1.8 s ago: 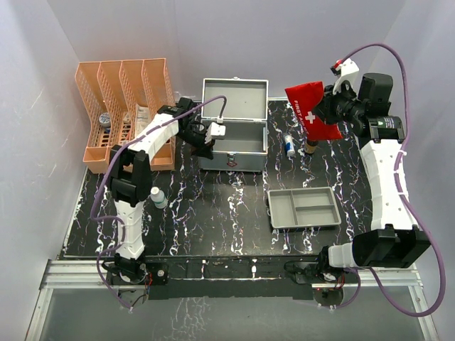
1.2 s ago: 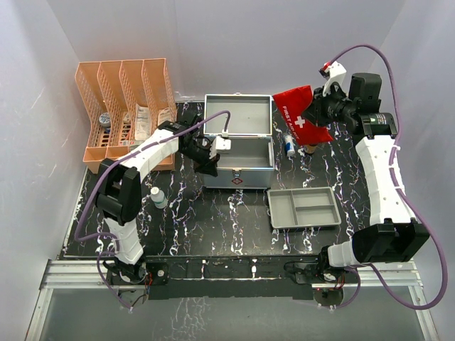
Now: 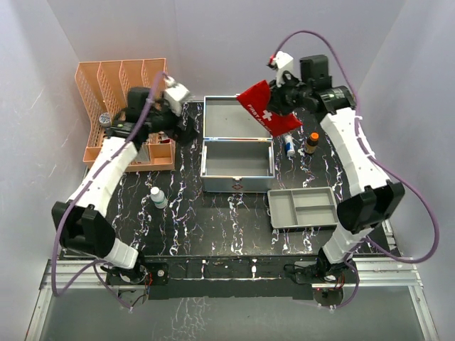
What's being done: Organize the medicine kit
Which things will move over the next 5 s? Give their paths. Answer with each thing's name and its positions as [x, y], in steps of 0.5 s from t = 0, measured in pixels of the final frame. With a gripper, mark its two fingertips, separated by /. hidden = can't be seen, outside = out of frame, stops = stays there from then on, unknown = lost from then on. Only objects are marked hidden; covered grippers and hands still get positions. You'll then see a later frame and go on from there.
red first aid pouch: [269, 109] [251, 133] [241, 146] [239, 157] [240, 166] stops
robot's left gripper: [182, 118]/[199, 134] [130, 124]/[153, 128] [134, 125]/[156, 128] [135, 127]/[156, 129] [136, 126]/[157, 128] [138, 126]/[157, 129] [139, 126]/[158, 129] [138, 128]/[158, 132] stops
robot's right gripper: [266, 107]/[268, 106] [247, 132]/[248, 131] [238, 144]/[238, 143] [236, 167]/[237, 166] [234, 172]/[235, 171] [236, 171]/[239, 162] [235, 135]/[245, 122] [297, 106]/[319, 106] [300, 161]/[310, 162] [289, 186]/[300, 187] [287, 196]/[298, 196]

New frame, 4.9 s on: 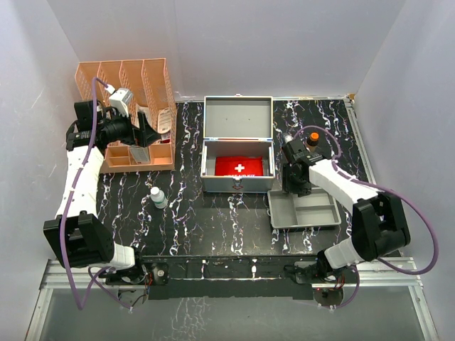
red first aid pouch: [239, 168] [239, 167] [239, 167] [235, 167] [233, 166] [233, 163] stops
grey metal case with lid: [238, 144] [238, 144] [238, 143] [234, 143] [233, 142] [232, 139] stops
grey divided tray: [304, 207] [302, 208] [301, 209] [289, 213] [286, 211] [288, 206] [287, 203] stops
robot's left gripper: [141, 131]/[160, 135] [140, 129]/[159, 133] [141, 129]/[160, 133] [140, 128]/[159, 133] [140, 128]/[159, 132] [141, 127]/[160, 132] [141, 127]/[160, 132] [141, 128]/[160, 134] [141, 139]/[160, 147] [142, 167]/[161, 173] [149, 185]/[170, 191]
robot's right gripper: [288, 194]/[298, 195] [292, 201]/[293, 201] [290, 201]/[292, 201] [276, 206]/[277, 206] [277, 203]/[278, 203] [278, 197]/[280, 197] [277, 196]/[279, 196] [273, 191]/[279, 192] [268, 172]/[283, 173] [266, 160]/[292, 163] [267, 160]/[292, 163]

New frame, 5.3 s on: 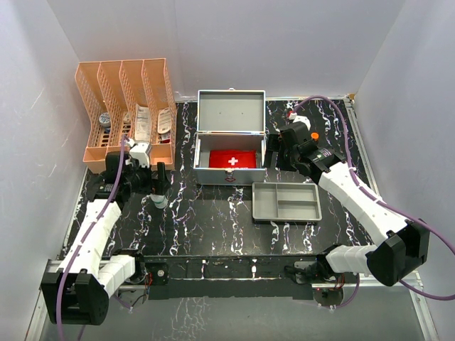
white bottle with green label: [159, 198] [159, 198] [159, 198] [159, 198] [159, 198] [159, 198] [159, 198] [161, 187] hidden hidden hidden
robot's left gripper: [148, 182]/[170, 184] [140, 188]/[164, 184] [143, 195]/[166, 190] [146, 203]/[169, 196] [148, 204]/[168, 196] [150, 202]/[165, 196] [153, 201]/[163, 197] [156, 195]/[166, 192] [166, 163]/[176, 165] [199, 151]/[205, 158] [230, 167]/[231, 178]
robot's right gripper: [266, 161]/[292, 164] [267, 165]/[292, 168] [265, 166]/[290, 170] [264, 165]/[289, 170] [263, 166]/[288, 170] [260, 165]/[285, 169] [259, 165]/[284, 169] [258, 164]/[282, 168] [258, 141]/[284, 147] [289, 122]/[316, 135] [319, 107]/[344, 125]

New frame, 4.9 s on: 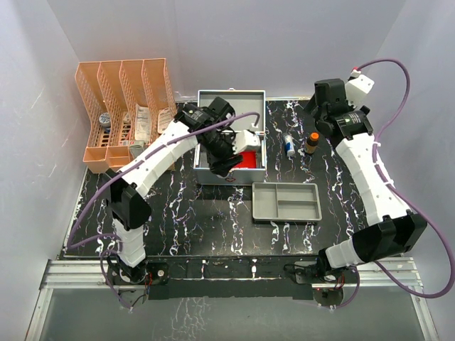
grey divided tray: [287, 202] [287, 202] [287, 202] [287, 202] [287, 202] [286, 207] [269, 205] [254, 209] [245, 205] stops
white bottle with green label: hidden hidden hidden [213, 160] [207, 161] [204, 161] [203, 161] [201, 161] [199, 162] [201, 165] [228, 181]
robot's left gripper: [225, 165]/[226, 176] [249, 176]/[249, 186] [234, 178]/[236, 189] [212, 157]/[219, 165] [206, 156]/[213, 163] [204, 158]/[211, 165] [203, 157]/[210, 165] [202, 157]/[209, 164] [198, 158]/[205, 165] [197, 160]/[203, 167] [219, 166]/[222, 175]
robot's right gripper: [317, 108]/[342, 125] [316, 131]/[343, 145] [309, 189]/[326, 196] [282, 194]/[298, 198] [272, 195]/[287, 196] [277, 203]/[279, 203] [262, 204]/[263, 204] [247, 207]/[248, 207] [236, 202]/[238, 202] [227, 193]/[241, 193] [276, 128]/[303, 143]

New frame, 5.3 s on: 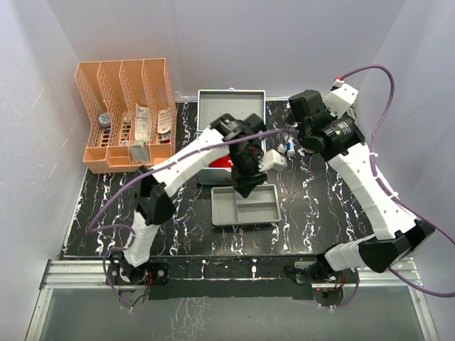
white bottle with green label: [244, 190] [254, 209] [253, 211] [255, 211] [260, 212] stops
robot's left gripper: [246, 187]/[246, 197] [253, 213]/[253, 223] [247, 209]/[246, 219] [246, 206]/[244, 217] [250, 201]/[247, 220] [254, 183]/[257, 208] [220, 150]/[233, 174] [209, 151]/[222, 175] [210, 152]/[222, 175] [209, 149]/[220, 172] [210, 148]/[220, 169]
robot's right gripper: [299, 117]/[326, 135] [314, 113]/[343, 131] [315, 115]/[345, 133] [310, 121]/[340, 136] [311, 122]/[341, 137] [297, 110]/[329, 118] [308, 106]/[333, 115] [306, 134]/[330, 143] [304, 139]/[327, 147] [302, 145]/[323, 153] [307, 145]/[325, 153]

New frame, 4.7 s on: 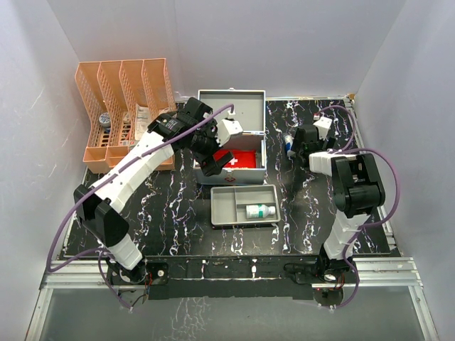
brown bottle with orange cap: hidden hidden hidden hidden hidden [242, 180] [259, 195] hidden hidden hidden hidden
robot's left gripper: [209, 150]/[220, 172] [210, 148]/[220, 170] [210, 148]/[220, 169] [184, 137]/[202, 147] [183, 143]/[202, 149] [178, 142]/[196, 147] [175, 141]/[193, 146] [178, 140]/[195, 145] stops
robot's right gripper: [303, 145]/[324, 152] [307, 146]/[324, 153] [308, 148]/[317, 151] [299, 137]/[310, 138] [273, 154]/[283, 148] [258, 177]/[263, 167] [268, 197]/[271, 187] [265, 197]/[266, 186] [263, 195]/[263, 185] [266, 197]/[267, 186] [264, 197]/[266, 181]

